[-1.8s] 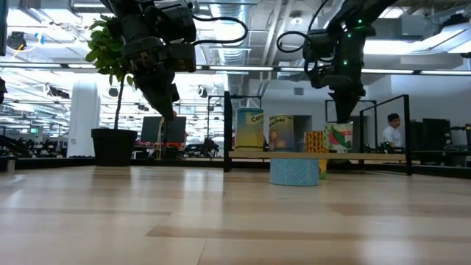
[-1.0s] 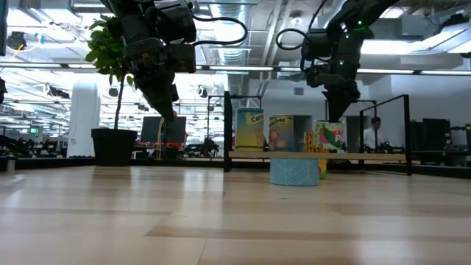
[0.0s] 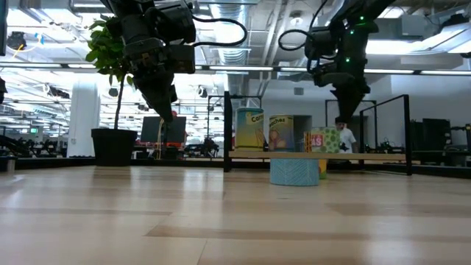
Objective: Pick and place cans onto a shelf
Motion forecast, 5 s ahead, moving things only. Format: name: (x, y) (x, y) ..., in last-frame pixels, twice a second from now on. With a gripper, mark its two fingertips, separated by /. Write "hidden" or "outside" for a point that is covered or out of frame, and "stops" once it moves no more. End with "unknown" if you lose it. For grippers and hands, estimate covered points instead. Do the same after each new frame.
short yellow and green can: (311, 169) (311, 169) (311, 169) (311, 169) (311, 169) (330, 167) (369, 110) (359, 90) (353, 105) (351, 124) (349, 144)
robot's left gripper: (170, 122)/(170, 122) (171, 122)/(171, 122) (170, 123)/(170, 123) (152, 129)/(152, 129) (122, 124)/(122, 124) (136, 107)/(136, 107) (142, 104)/(142, 104) (152, 97)/(152, 97) stops
robot's right gripper: (342, 123)/(344, 124) (344, 121)/(346, 122) (323, 108)/(323, 111) (313, 139)/(313, 141) (314, 167)/(313, 169) (320, 168)/(321, 168) (376, 98)/(376, 98) (358, 80)/(358, 80) (346, 117)/(346, 117) (347, 138)/(347, 138) (345, 139)/(346, 139)

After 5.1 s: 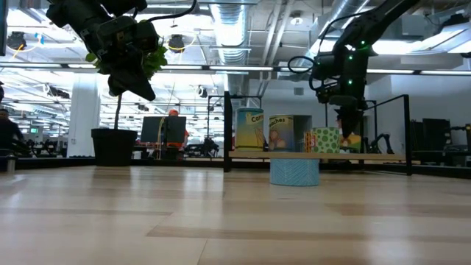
short light blue can: (294, 172) (294, 172) (294, 172) (294, 172) (294, 172) (294, 172) (293, 172) (283, 171) stops
robot's left gripper: (153, 99)/(153, 99) (153, 99)/(153, 99) (153, 99)/(153, 99) (153, 99)/(153, 99) (154, 99)/(154, 99) (152, 100)/(152, 100) (147, 103)/(147, 103) (146, 103)/(146, 103) (146, 104)/(146, 104) (144, 105)/(144, 105) (143, 106)/(143, 106)
robot's right gripper: (344, 139)/(345, 138) (344, 139)/(346, 138) (345, 139)/(348, 138) (328, 102)/(332, 104) (316, 63)/(314, 72) (315, 113)/(309, 123) (308, 153)/(304, 159) (297, 153)/(291, 157) (284, 142)/(278, 146) (289, 153)/(282, 155) (283, 160)/(276, 161)

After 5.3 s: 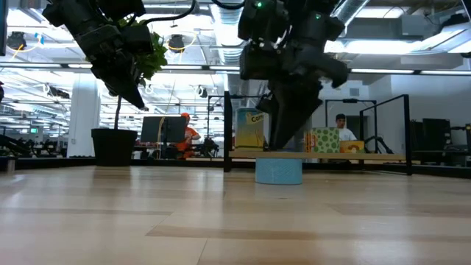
short light blue can: (279, 171) (279, 171) (279, 171) (279, 171) (279, 171) (279, 171) (279, 171) (281, 169) (313, 110) (363, 89) (367, 122)
robot's left gripper: (142, 106)/(142, 106) (142, 107)/(142, 107) (142, 107)/(142, 107) (142, 106)/(142, 106) (142, 106)/(142, 106) (142, 106)/(142, 106) (143, 107)/(143, 107) (144, 107)/(144, 107) (146, 106)/(146, 106) (150, 104)/(150, 104) (153, 102)/(153, 102)
robot's right gripper: (278, 146)/(272, 149) (293, 152)/(285, 154) (295, 156)/(287, 158) (290, 155)/(282, 156) (289, 154)/(280, 156) (290, 157)/(281, 159) (292, 164)/(284, 165) (289, 168)/(288, 167) (309, 104)/(309, 104) (363, 70)/(363, 70) (361, 119)/(361, 119)

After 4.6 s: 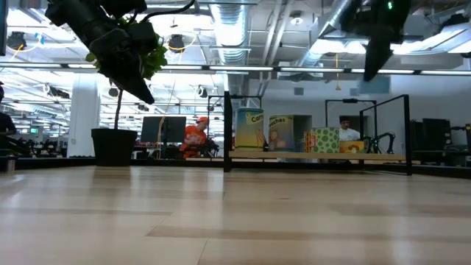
short light blue can: (373, 85) (365, 132) (363, 144) stops
robot's left gripper: (152, 103)/(152, 103) (153, 102)/(153, 102) (154, 102)/(154, 102) (154, 102)/(154, 102) (154, 102)/(154, 102) (155, 102)/(155, 102) (155, 102)/(155, 102) (154, 102)/(154, 102) (157, 100)/(157, 100) (186, 63)/(186, 63) (213, 72)/(213, 72)
robot's right gripper: (365, 79)/(365, 79) (360, 125)/(360, 125) (356, 138)/(356, 138) (352, 142)/(352, 142) (356, 143)/(357, 143) (355, 143)/(357, 143) (354, 142)/(356, 142) (351, 112)/(354, 113) (333, 75)/(334, 79) (303, 47)/(303, 54) (291, 77)/(291, 83)

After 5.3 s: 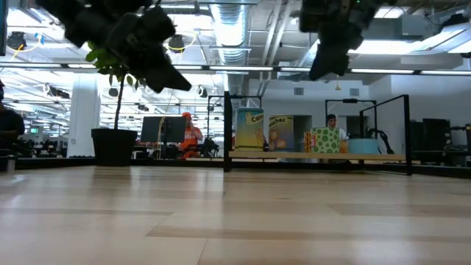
robot's left gripper: (190, 88)/(190, 88) (181, 83)/(181, 83) (158, 99)/(158, 99) (159, 100)/(159, 100) (159, 100)/(159, 100) (160, 101)/(160, 101) (155, 107)/(155, 107) (152, 106)/(152, 106) stops
robot's right gripper: (312, 75)/(312, 80) (307, 63)/(307, 68) (307, 68)/(307, 73) (309, 82)/(310, 86) (310, 92)/(311, 96) (311, 90)/(312, 95) (341, 108)/(342, 112) (342, 107)/(343, 111) (347, 111)/(347, 114) (352, 115)/(352, 118) (353, 115)/(353, 118)

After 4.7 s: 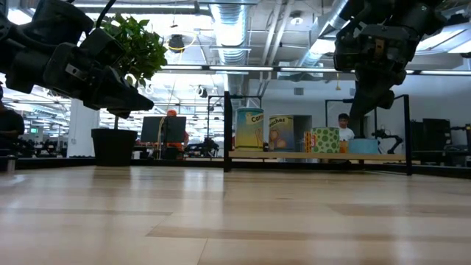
robot's right gripper: (352, 115)/(352, 118) (353, 115)/(353, 119) (356, 117)/(356, 120) (360, 120)/(361, 123) (367, 119)/(367, 123) (342, 94)/(342, 98) (351, 99)/(351, 103) (346, 97)/(346, 101) (305, 66)/(306, 68) (310, 99)/(312, 101) (310, 115)/(313, 116)

